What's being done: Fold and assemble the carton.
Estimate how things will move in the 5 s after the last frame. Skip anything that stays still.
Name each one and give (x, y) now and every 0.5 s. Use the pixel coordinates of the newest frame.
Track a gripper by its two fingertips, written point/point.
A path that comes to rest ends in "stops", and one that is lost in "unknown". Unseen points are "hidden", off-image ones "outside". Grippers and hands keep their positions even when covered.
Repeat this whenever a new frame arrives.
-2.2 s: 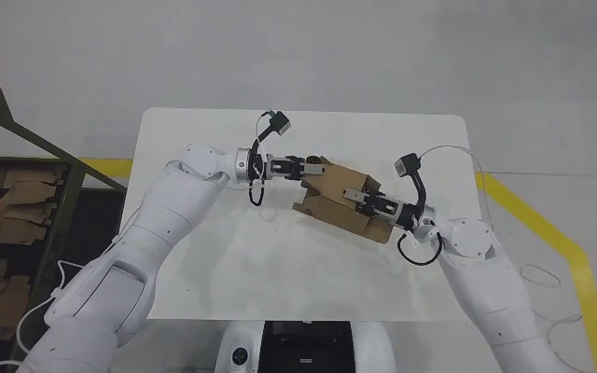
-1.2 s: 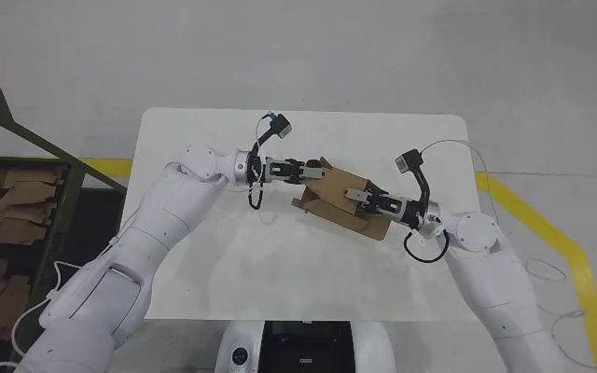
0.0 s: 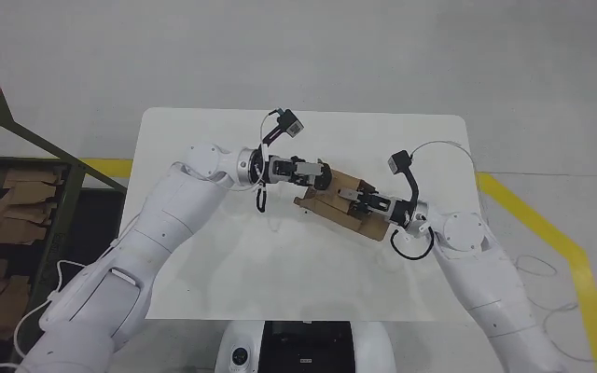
brown cardboard carton: (340, 200) (342, 194) (345, 191) (350, 179) (354, 166) (357, 160) (359, 164) (360, 170) (356, 182) (354, 188) (354, 189)
robot's left gripper: (330, 178)/(321, 170) (327, 169)/(318, 159) (319, 169)/(310, 158) (323, 174)/(310, 159) (330, 182)/(318, 164) (330, 178)/(319, 160) (326, 176)/(314, 157) (304, 163)/(289, 142) (316, 173)/(301, 152) (320, 178)/(300, 152) (329, 183)/(309, 156)
robot's right gripper: (338, 191)/(338, 191) (341, 186)/(341, 186) (347, 181)/(347, 181) (355, 166)/(355, 166) (357, 157)/(357, 158) (351, 164)/(351, 164) (359, 159)/(359, 159) (366, 161)/(366, 161) (359, 180)/(359, 180) (357, 184)/(357, 184) (356, 186)/(356, 186)

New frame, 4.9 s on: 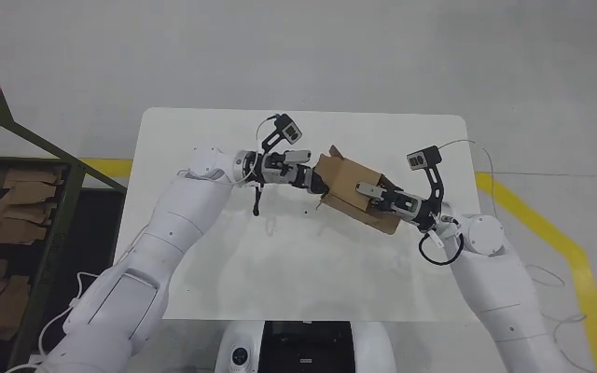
brown cardboard carton: (354, 189) (353, 190) (353, 189) (358, 183) (354, 186) (350, 189) (346, 193) (342, 203) (329, 213) (338, 202) (345, 191)
robot's left gripper: (328, 182)/(308, 155) (329, 181)/(310, 153) (332, 180)/(313, 152) (327, 178)/(307, 151) (328, 180)/(307, 153) (327, 177)/(306, 150) (328, 179)/(307, 153) (311, 156)/(286, 131) (317, 163)/(294, 136) (322, 175)/(299, 147) (324, 173)/(302, 146)
robot's right gripper: (357, 186)/(356, 186) (354, 188)/(354, 188) (352, 190)/(352, 190) (367, 177)/(367, 177) (372, 160)/(372, 160) (352, 186)/(351, 186) (347, 187)/(347, 188) (345, 200)/(344, 200) (331, 208)/(331, 208) (345, 190)/(344, 190) (345, 190)/(345, 190)

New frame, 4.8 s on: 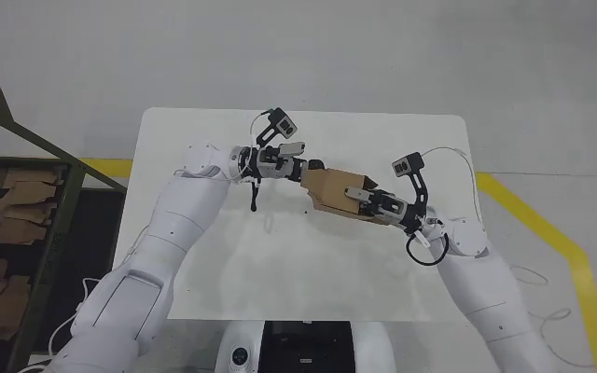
brown cardboard carton: (343, 194) (349, 187) (350, 185) (350, 184) (350, 184) (351, 184) (350, 186) (348, 187) (347, 188) (347, 188) (353, 186)
robot's left gripper: (324, 175)/(302, 147) (318, 165)/(298, 141) (313, 175)/(313, 164) (315, 177)/(319, 168) (317, 179)/(320, 169) (320, 182)/(323, 171) (326, 188)/(330, 176) (329, 188)/(333, 177) (330, 189)/(333, 178) (331, 190)/(335, 179) (319, 183)/(321, 171)
robot's right gripper: (345, 190)/(345, 190) (351, 185)/(351, 185) (353, 180)/(353, 180) (353, 179)/(353, 179) (358, 177)/(358, 177) (359, 177)/(359, 178) (356, 181)/(355, 182) (353, 183)/(353, 183) (353, 183)/(353, 183) (353, 182)/(353, 182) (360, 179)/(359, 179)

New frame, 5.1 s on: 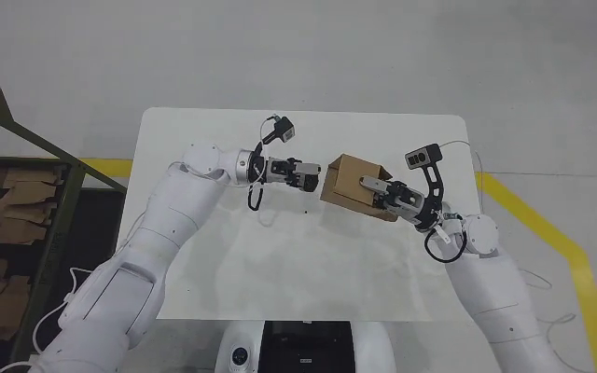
brown cardboard carton: (354, 186) (357, 191) (358, 190) (359, 188) (359, 189) (354, 198) (351, 200) (347, 202) (346, 203) (346, 202) (339, 195)
robot's left gripper: (317, 181)/(318, 169) (311, 148)/(313, 162) (318, 144)/(321, 191) (318, 142)/(323, 192) (315, 147)/(324, 202) (327, 161)/(330, 220) (332, 169)/(330, 228) (336, 172)/(335, 228) (340, 180)/(340, 218) (340, 182)/(340, 215) (328, 174)/(330, 207)
robot's right gripper: (360, 179)/(360, 179) (359, 181)/(359, 182) (361, 175)/(360, 175) (361, 175)/(361, 175) (359, 178)/(359, 178) (352, 189)/(352, 190) (347, 193)/(347, 193) (342, 195)/(342, 195) (340, 194)/(340, 194) (343, 188)/(340, 192) (363, 180)/(357, 187)

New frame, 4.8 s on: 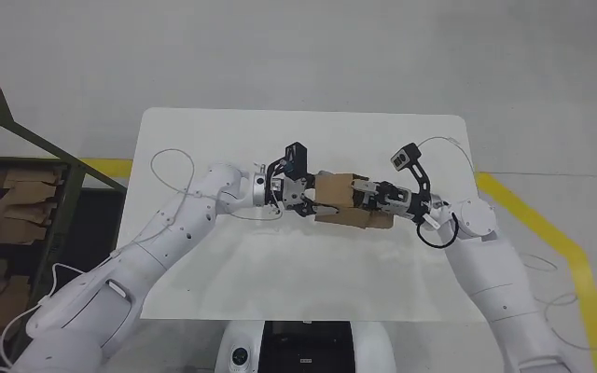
brown cardboard carton: (344, 200) (331, 186) (332, 189) (334, 192) (338, 197) (336, 195) (335, 189) (334, 190) (333, 193) stops
robot's left gripper: (335, 180)/(336, 213) (320, 165)/(325, 200) (324, 167)/(327, 206) (324, 170)/(327, 208) (329, 177)/(331, 216) (328, 174)/(330, 213) (325, 167)/(328, 206) (328, 170)/(331, 208) (329, 175)/(332, 214) stops
robot's right gripper: (354, 183)/(346, 191) (368, 188)/(361, 194) (350, 197)/(347, 203) (356, 185)/(353, 190) (361, 168)/(359, 174) (350, 185)/(348, 190) (402, 180)/(399, 188) (369, 193)/(364, 200) (358, 191)/(353, 198) (357, 194)/(354, 200) (354, 196)/(352, 201)

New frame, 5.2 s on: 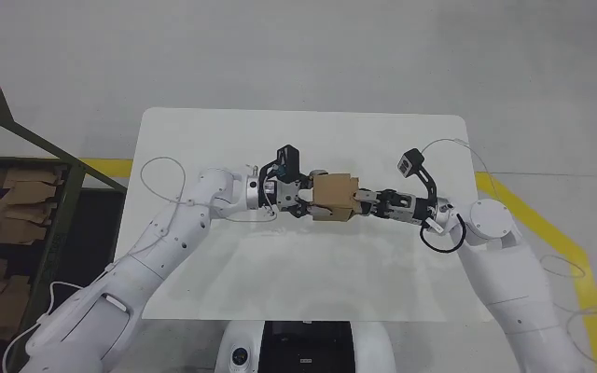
brown cardboard carton: (335, 197) (334, 197) (333, 197) (334, 196) (333, 196) (331, 195) (328, 196) (323, 198) (318, 201) stops
robot's left gripper: (328, 176)/(330, 215) (329, 179)/(332, 218) (326, 175)/(329, 215) (326, 174)/(329, 214) (327, 173)/(331, 214) (324, 173)/(328, 213) (323, 174)/(327, 214) (310, 180)/(317, 218) (299, 166)/(309, 215) (253, 127)/(277, 172) (215, 115)/(247, 147)
robot's right gripper: (354, 194)/(353, 198) (350, 193)/(349, 196) (354, 188)/(352, 195) (356, 192)/(355, 195) (349, 196)/(348, 197) (359, 190)/(358, 192) (349, 195)/(348, 197) (359, 194)/(358, 196) (358, 197)/(357, 198) (395, 162)/(393, 165) (438, 136)/(445, 142)

